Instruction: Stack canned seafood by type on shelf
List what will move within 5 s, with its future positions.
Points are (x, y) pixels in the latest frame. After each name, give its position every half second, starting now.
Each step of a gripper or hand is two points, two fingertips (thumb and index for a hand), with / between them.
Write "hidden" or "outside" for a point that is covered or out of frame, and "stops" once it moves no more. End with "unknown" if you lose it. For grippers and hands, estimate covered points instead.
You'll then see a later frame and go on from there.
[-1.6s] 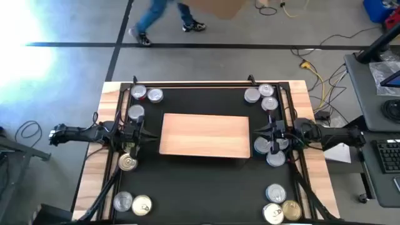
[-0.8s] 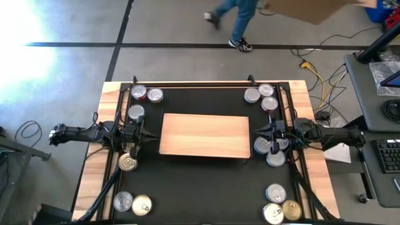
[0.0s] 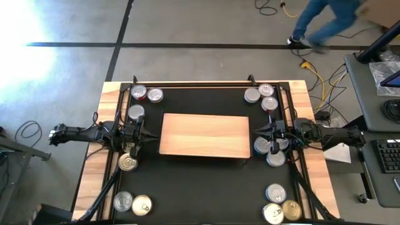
left gripper: (160, 138)/(160, 137) (158, 133)/(158, 131) (156, 128)/(155, 125) (149, 120)/(148, 117) (134, 116)/(132, 112) (112, 112)/(109, 108) (92, 96)/(88, 88) (103, 88)/(99, 71) (139, 103)/(141, 83) (150, 102)/(152, 85) (156, 103)/(159, 91)
right gripper: (252, 133)/(252, 131) (263, 115)/(264, 113) (274, 97)/(276, 95) (253, 100)/(255, 97) (234, 101)/(238, 96) (236, 96)/(243, 89) (241, 96)/(249, 89) (241, 97)/(251, 89) (243, 95)/(255, 89) (244, 93)/(260, 90) (248, 97)/(262, 91)

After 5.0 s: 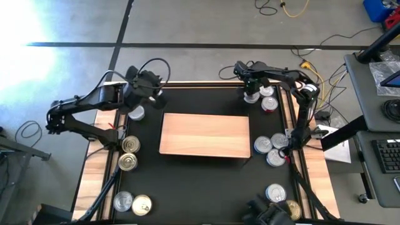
silver can with blue label: (251, 96) (233, 98) (222, 99) (222, 99) (221, 99) (219, 100) (216, 101) (210, 100) (204, 100) stops
left gripper: (156, 103)/(159, 91) (179, 96)/(185, 87) (194, 94)/(202, 86) (195, 97)/(204, 89) (196, 100)/(206, 92) (199, 102)/(207, 93) (201, 104)/(208, 94) (199, 104)/(207, 93) (195, 101)/(203, 90) stops
right gripper: (248, 97)/(262, 91) (240, 94)/(246, 87) (233, 94)/(236, 85) (230, 97)/(234, 87) (227, 100)/(231, 89) (223, 100)/(227, 90) (219, 101)/(223, 90) (218, 99)/(221, 89) (215, 99)/(218, 89) (212, 101)/(215, 90) (211, 101)/(215, 90)

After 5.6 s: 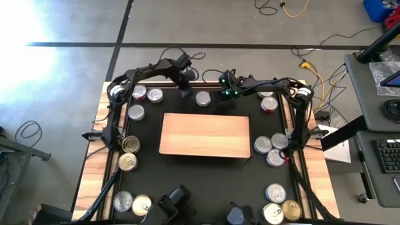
left gripper: (188, 97)/(195, 85) (193, 100)/(201, 89) (189, 96)/(197, 85) (186, 99)/(193, 88) (184, 100)/(191, 88) (181, 104)/(187, 91) (186, 104)/(193, 91) stops
right gripper: (216, 101)/(217, 90) (208, 103)/(210, 91) (209, 103)/(212, 91) (216, 104)/(217, 91) (215, 105)/(214, 91) (210, 105)/(206, 89) (205, 104)/(201, 89) (204, 105)/(200, 90) stops
hand on the right: outside outside outside outside (244, 216)/(246, 209) (239, 215)/(242, 209) (233, 216)/(236, 210) (229, 215)/(228, 207) (227, 211)/(225, 203) (226, 211)/(224, 203) (222, 212)/(219, 205)

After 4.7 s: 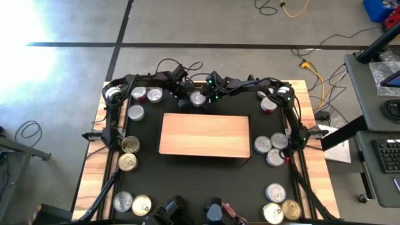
silver can with blue label: (198, 99) (196, 97) (196, 96) (196, 94) (196, 91) (196, 89) (212, 94) (227, 116) (230, 122) (229, 126) (228, 129)
left gripper: (188, 106)/(194, 91) (186, 106)/(194, 92) (186, 105)/(194, 92) (186, 104)/(193, 91) (184, 103)/(192, 90) (182, 102)/(191, 89) (180, 100)/(190, 90) (204, 114)/(212, 104) (224, 116)/(228, 108) (225, 122)/(231, 114) (224, 127)/(231, 120)
right gripper: (203, 106)/(199, 91) (202, 104)/(198, 90) (202, 103)/(198, 89) (202, 101)/(197, 87) (202, 99)/(197, 84) (202, 96)/(197, 82) (217, 103)/(212, 86) (227, 126)/(228, 108) (230, 132)/(232, 113) (229, 136)/(231, 117) (228, 138)/(231, 119)
hand on the right: (226, 211)/(223, 204) (219, 213)/(216, 205) (218, 214)/(214, 206) (219, 215)/(216, 207) (223, 217)/(223, 210) (227, 219)/(229, 213) outside outside outside outside outside

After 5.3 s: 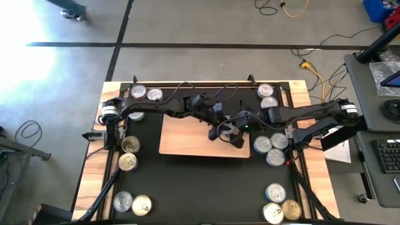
silver can with blue label: (228, 129) (228, 126) (226, 127) (228, 127) (233, 125) stops
left gripper: (224, 129)/(232, 122) (223, 130)/(231, 123) (220, 124)/(227, 117) (210, 119)/(214, 115) (196, 119)/(197, 118) (168, 122)/(168, 119) (142, 126)/(138, 117) (137, 120)/(130, 110) (139, 120)/(131, 109) (143, 116)/(130, 107) (145, 118)/(132, 108)
right gripper: (229, 139)/(231, 119) (230, 136)/(231, 117) (227, 136)/(229, 117) (227, 136)/(231, 117) (231, 134)/(236, 116) (230, 133)/(237, 112) (225, 128)/(231, 107) (212, 127)/(217, 106) (201, 125)/(204, 104) (211, 121)/(210, 99) (218, 118)/(216, 97)

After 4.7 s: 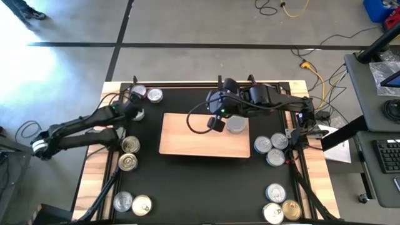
silver can with blue label: (136, 113) (137, 119) (139, 124) (140, 129) (143, 143) (146, 157) (153, 173) (162, 188) (171, 194) (180, 193) (188, 192)
gold-lidded can: (131, 144) (131, 145) (131, 145) (131, 145) hidden hidden hidden (129, 158) stops
gold-lidded can: (128, 162) (128, 162) (128, 162) (128, 162) (127, 169) (126, 176) stops
left gripper: (144, 114)/(130, 106) (146, 121)/(134, 109) (147, 127)/(138, 112) (148, 134)/(142, 116) (145, 150)/(147, 133) (142, 166)/(153, 150) (146, 181)/(159, 166) (155, 195)/(167, 180) (165, 202)/(176, 186) (174, 202)/(182, 185) (183, 201)/(189, 184)
right gripper: (215, 119)/(213, 97) (220, 117)/(218, 96) (225, 115)/(223, 95) (231, 112)/(228, 93) (229, 114)/(228, 94) (228, 115)/(228, 95) (227, 118)/(225, 98) (234, 140)/(228, 121) (239, 172)/(232, 156) (232, 190)/(228, 174) (224, 207)/(224, 193)

